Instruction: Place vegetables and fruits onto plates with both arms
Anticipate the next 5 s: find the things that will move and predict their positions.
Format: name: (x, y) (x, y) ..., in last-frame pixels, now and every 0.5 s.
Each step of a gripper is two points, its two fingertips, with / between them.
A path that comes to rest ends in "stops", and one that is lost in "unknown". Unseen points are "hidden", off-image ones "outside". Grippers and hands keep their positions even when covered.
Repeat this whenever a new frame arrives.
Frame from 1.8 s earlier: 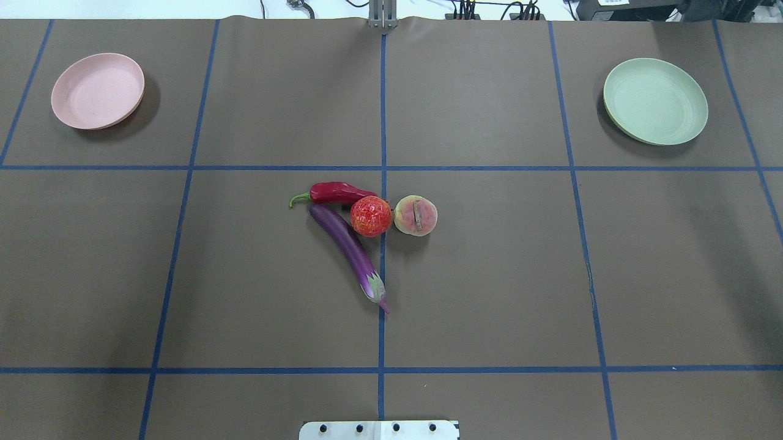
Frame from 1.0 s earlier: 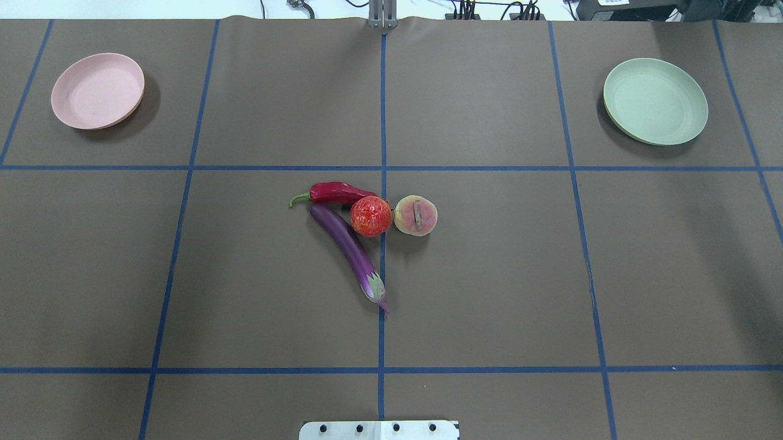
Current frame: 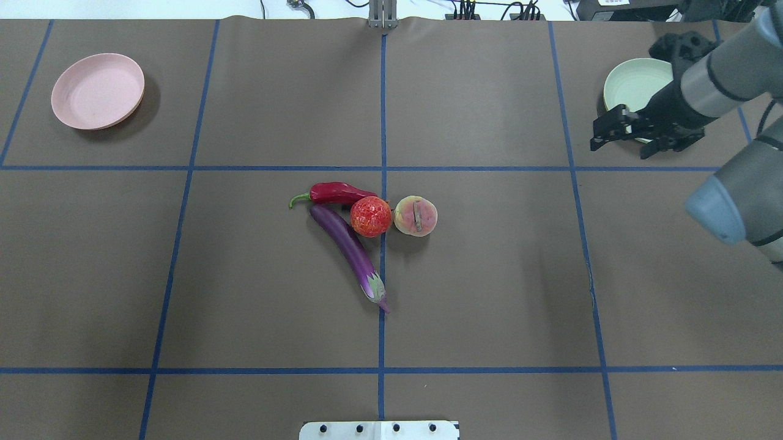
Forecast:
yellow-pink peach: (416, 216) (416, 216) (416, 216) (416, 216) (416, 216) (416, 216) (417, 218) (414, 218) (415, 208) (446, 172) (484, 145)
robot's right gripper: (590, 148)/(635, 156) (471, 174)/(516, 188) (404, 172)/(446, 192) (395, 182)/(435, 201) (402, 188)/(444, 202) (401, 194)/(444, 207) (399, 205)/(441, 218) (394, 209)/(436, 221) (393, 205)/(432, 216) (425, 167)/(466, 173) (485, 133)/(526, 130)

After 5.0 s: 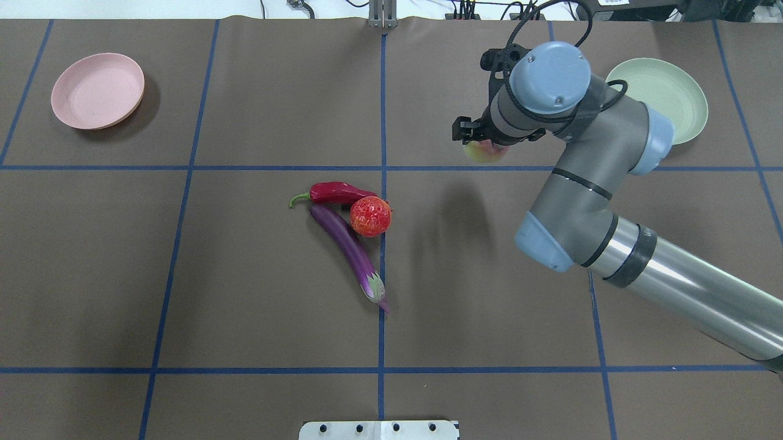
yellow-pink peach: (486, 144) (601, 108) (636, 105) (662, 110) (667, 124) (668, 123) (666, 123) (662, 121) stops
robot's right gripper: (490, 132)/(530, 128) (580, 110)/(617, 94) (629, 101)/(662, 84) (638, 110)/(671, 93) (602, 101)/(639, 92) (507, 111)/(547, 116) (420, 150)/(468, 160) (374, 198)/(420, 209) (346, 207)/(392, 218) (343, 209)/(387, 219) (345, 213)/(387, 223)

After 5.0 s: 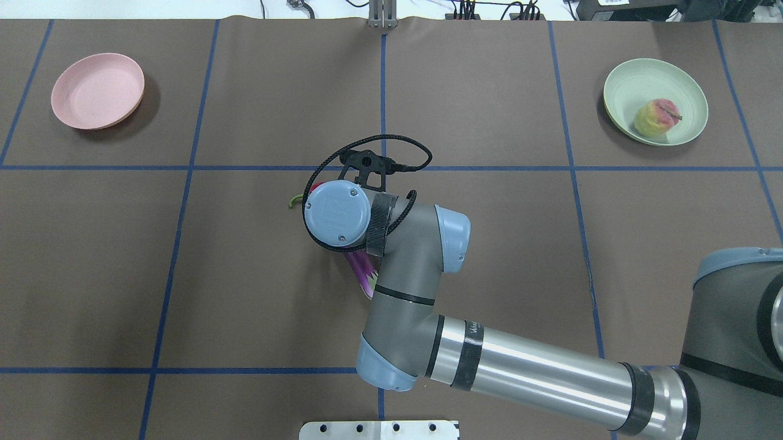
red pomegranate: hidden hidden (533, 97) (586, 82) (628, 71) (641, 77) (647, 82) stops
robot's left gripper: outside outside outside outside outside outside outside outside outside/(41, 110) (114, 133)/(161, 136) (255, 203)/(301, 199)
robot's right gripper: (345, 213)/(387, 222) (364, 177)/(402, 185) (469, 114)/(507, 116) (570, 81)/(603, 80) (613, 73)/(647, 70) (614, 71)/(654, 66) (618, 66)/(660, 61) (660, 66)/(698, 63) (733, 104)/(771, 105) outside outside

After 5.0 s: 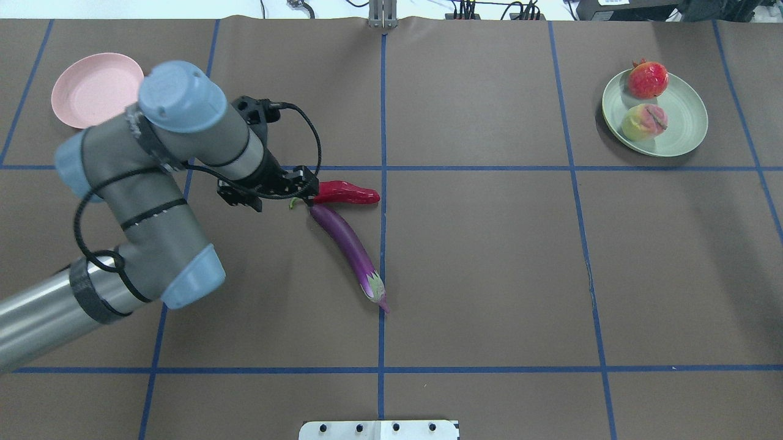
purple eggplant: (351, 253) (351, 253) (351, 253) (351, 254) (308, 221) (226, 144) (141, 100) (92, 97) (91, 106) stops
robot's left gripper: (259, 206)/(306, 202) (318, 248)/(360, 230) (333, 252)/(367, 234) (338, 246)/(355, 238) (300, 211)/(320, 206) (220, 142)/(241, 145) (144, 94)/(162, 101) (97, 92)/(112, 100) (84, 87)/(109, 99) (93, 66)/(134, 80) (175, 96)/(218, 96)

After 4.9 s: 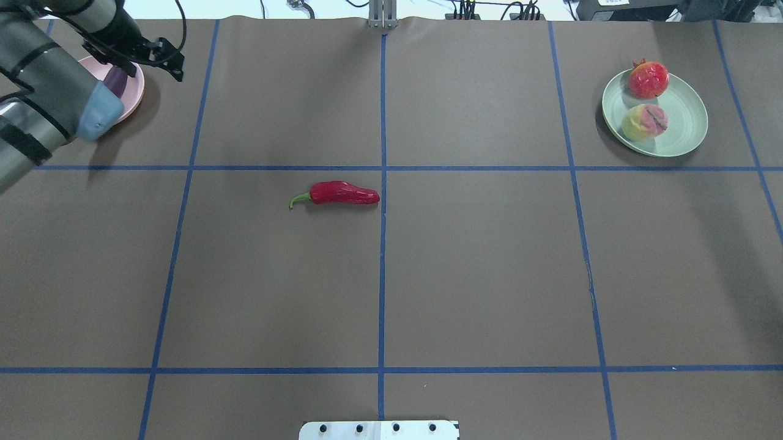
red chili pepper: (336, 194) (336, 194) (336, 194) (336, 194) (337, 193) (336, 191) (334, 190) (302, 145) (219, 81) (149, 60) (93, 50)
robot's left gripper: (141, 78)/(184, 82) (250, 149)/(292, 135) (309, 186)/(344, 157) (329, 198)/(357, 167) (328, 203)/(356, 172) (329, 210)/(356, 179) (333, 194)/(345, 181) (305, 152)/(316, 145) (219, 92)/(234, 91) (126, 48)/(140, 53) (75, 48)/(87, 55)

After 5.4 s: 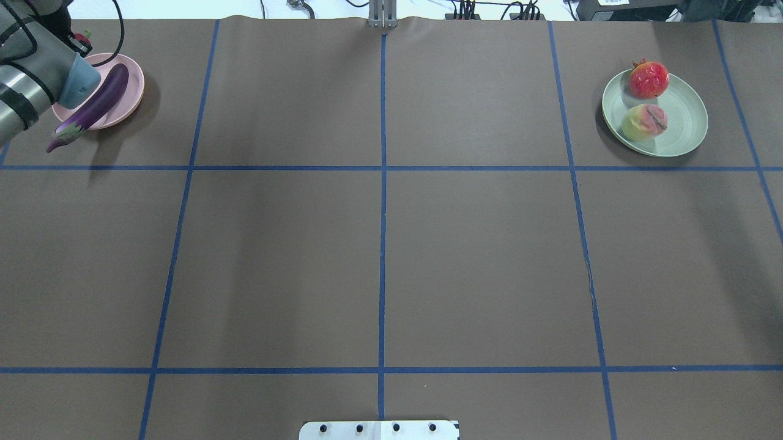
red chili pepper: (75, 59) (90, 78) stops
robot's left gripper: (60, 59)/(72, 67) (45, 59)/(80, 80) (31, 54)/(73, 73) outside/(1, 88) outside outside outside outside stops

